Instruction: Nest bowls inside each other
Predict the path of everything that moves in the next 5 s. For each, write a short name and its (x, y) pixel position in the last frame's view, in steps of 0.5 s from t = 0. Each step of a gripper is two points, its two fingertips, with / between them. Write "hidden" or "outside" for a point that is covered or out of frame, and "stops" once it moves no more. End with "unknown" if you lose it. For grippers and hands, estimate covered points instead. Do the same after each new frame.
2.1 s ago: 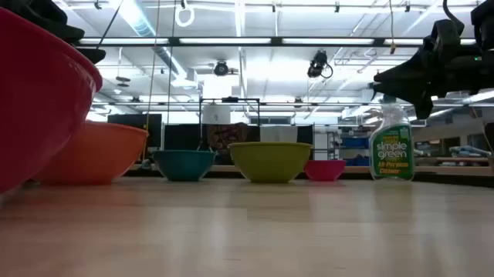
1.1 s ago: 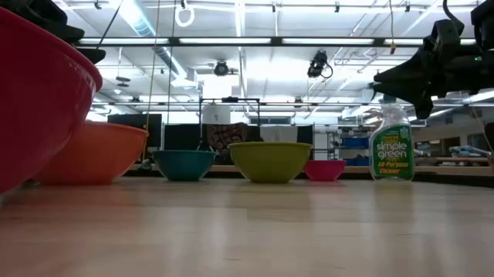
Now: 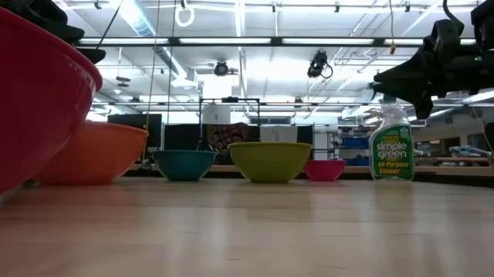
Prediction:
orange bowl: (82, 152) (82, 152) (82, 152) (82, 152) (82, 152) (82, 152) (85, 150) (105, 146) (120, 148) (127, 147) (144, 142)
robot's left gripper: (100, 55)/(81, 38) (101, 32)/(82, 12) (96, 2)/outside (106, 5)/outside (106, 17)/(89, 1) outside outside outside outside outside outside
robot's right gripper: (373, 80)/(372, 88) (373, 80)/(372, 88) (374, 61)/(373, 70) (359, 20)/(358, 29) (240, 34)/(243, 41) (168, 70)/(172, 73) (117, 109)/(123, 109) (161, 143)/(166, 142) (171, 120)/(177, 119) (184, 139)/(199, 138) (191, 142)/(192, 142)

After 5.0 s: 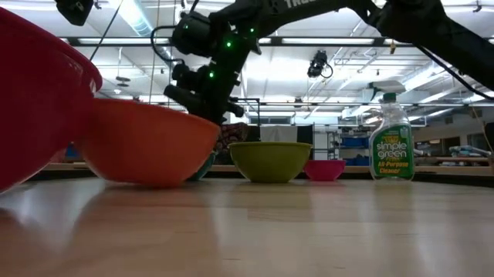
large red bowl: (37, 99) (37, 99) (37, 99) (37, 98) (37, 98) (38, 97) (37, 98) (35, 100) (32, 102) (31, 101) (22, 94)
orange bowl: (144, 142) (165, 142) (187, 143) (195, 144) (194, 146) (193, 148) (188, 147) (181, 146) (175, 137) (160, 89) (103, 34)
robot's left gripper: outside outside outside (106, 27)/(97, 14) (117, 102)/(106, 105) (131, 120)/(116, 127) (138, 133)/(122, 143) (124, 138)/(123, 138) (120, 127)/(119, 127) (119, 71)/(119, 71) outside
robot's right gripper: (191, 142)/(192, 142) (208, 124)/(209, 124) (219, 83)/(219, 83) (222, 125)/(224, 125) (228, 131)/(231, 132) (224, 131)/(227, 132) (224, 124)/(227, 125) (223, 121)/(226, 122) (232, 117)/(235, 118) (237, 52)/(240, 53) (239, 16)/(242, 18)

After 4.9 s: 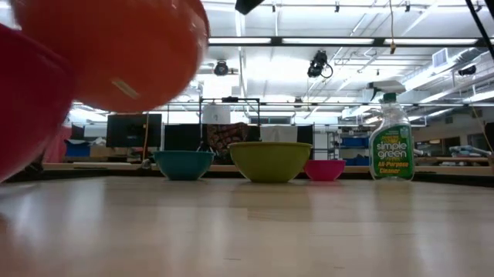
large red bowl: (27, 100) (12, 83) stops
orange bowl: (112, 40) (83, 21) (80, 17) (83, 17) (92, 20) (109, 26) (126, 33) (145, 38) (150, 42) (133, 33) (83, 17)
robot's right gripper: (238, 13)/(241, 15) (238, 40)/(242, 41) outside outside outside outside (187, 11)/(182, 9) (194, 19)/(193, 19) (180, 5)/(180, 5) outside outside

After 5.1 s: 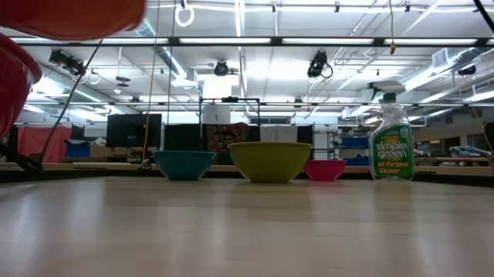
large red bowl: (12, 83) (12, 83) (66, 110) (76, 110) (76, 110) (76, 110) (76, 110) (76, 110) (76, 110) (77, 111) (84, 113)
orange bowl: (71, 14) (31, 26) hidden hidden hidden hidden hidden hidden hidden hidden hidden
lime green bowl: (270, 161) (270, 161) (270, 161) (270, 161) (270, 161) (270, 161) (271, 161) (271, 153) (248, 103) (178, 34) (93, 48)
robot's left gripper: outside outside outside outside outside (103, 14)/outside (100, 25)/(85, 11) (100, 25)/(85, 12) (100, 26)/(84, 13) (108, 4)/outside (114, 7)/outside
robot's right gripper: outside outside (8, 27)/(9, 27) (61, 52)/(62, 54) (214, 61)/(210, 63) (244, 107)/(245, 104) (276, 154)/(276, 148) (284, 177)/(284, 176) (247, 124)/(247, 123) (153, 25)/(153, 25) (73, 77)/(74, 77)

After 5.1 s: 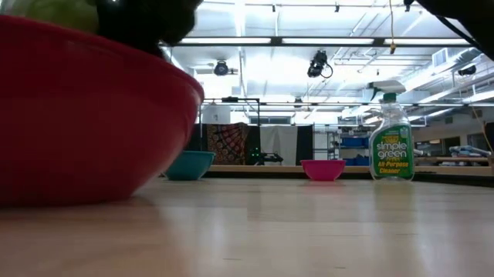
lime green bowl: (76, 51) (91, 71) hidden hidden hidden hidden hidden hidden hidden hidden hidden
teal bowl: (184, 165) (184, 165) (184, 165) (184, 165) (184, 165) (184, 165) (184, 165) (184, 165) (184, 165) (184, 165) (198, 165)
robot's left gripper: (113, 7)/outside (110, 7)/outside (106, 9)/outside (101, 19)/(89, 2) (101, 19)/(89, 2) (111, 18)/(102, 6) (120, 35)/(118, 29) (161, 73)/(163, 71) (163, 126)/(167, 125) (155, 145)/(160, 146) (165, 155)/(169, 157)
robot's right gripper: (77, 84)/(78, 83) (78, 30)/(86, 39) (203, 39)/(204, 43) (197, 103)/(200, 101) (207, 138)/(209, 133) (201, 145)/(203, 138) (202, 129)/(205, 124) (225, 119)/(227, 117) (214, 105)/(217, 103) (207, 97)/(210, 95) (208, 99)/(211, 97)

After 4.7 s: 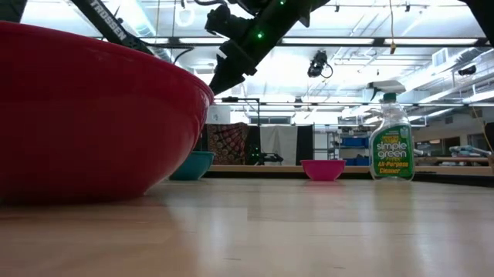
teal bowl: (184, 165) (207, 165) (218, 165) (230, 165) (234, 165) (250, 160) (208, 111) (150, 52) hidden hidden hidden
robot's left gripper: (154, 153)/(160, 154) (175, 155)/(177, 157) (193, 153)/(193, 154) (191, 150)/(191, 152) (192, 148)/(192, 149) (196, 118)/(196, 118) (179, 55)/(179, 52) (148, 27)/(142, 16) (140, 16)/(131, 1) (139, 18)/(130, 3) (137, 23)/(127, 8)
robot's right gripper: (205, 95)/(208, 93) (220, 113)/(222, 110) (238, 145)/(237, 139) (239, 141)/(239, 137) (252, 166)/(249, 158) (257, 169)/(257, 167) (243, 116)/(243, 115) (156, 26)/(156, 26) (105, 107)/(105, 107) (117, 47)/(118, 50) (130, 100)/(130, 99)

